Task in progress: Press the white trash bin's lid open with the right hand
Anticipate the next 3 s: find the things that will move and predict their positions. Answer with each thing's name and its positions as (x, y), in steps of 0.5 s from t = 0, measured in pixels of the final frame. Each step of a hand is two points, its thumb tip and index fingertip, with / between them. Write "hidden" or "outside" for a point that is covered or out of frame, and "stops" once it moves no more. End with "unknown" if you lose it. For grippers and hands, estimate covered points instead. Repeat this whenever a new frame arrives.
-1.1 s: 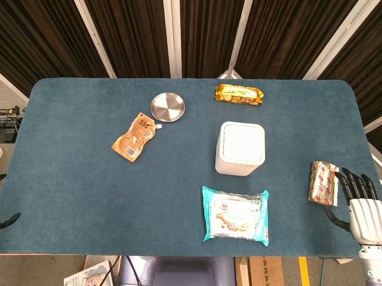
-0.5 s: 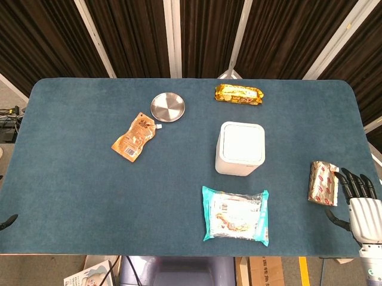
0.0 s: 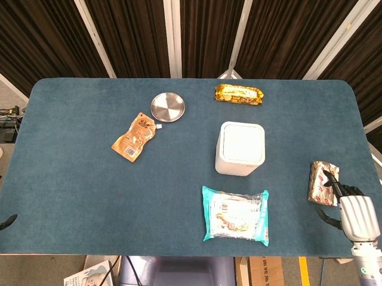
right hand: (317, 209)/(324, 170) (299, 198)/(288, 158) (274, 191)/(257, 155) (258, 186)/(240, 152) (253, 185)/(236, 154) (266, 172)/(259, 138) (294, 184)/(296, 144)

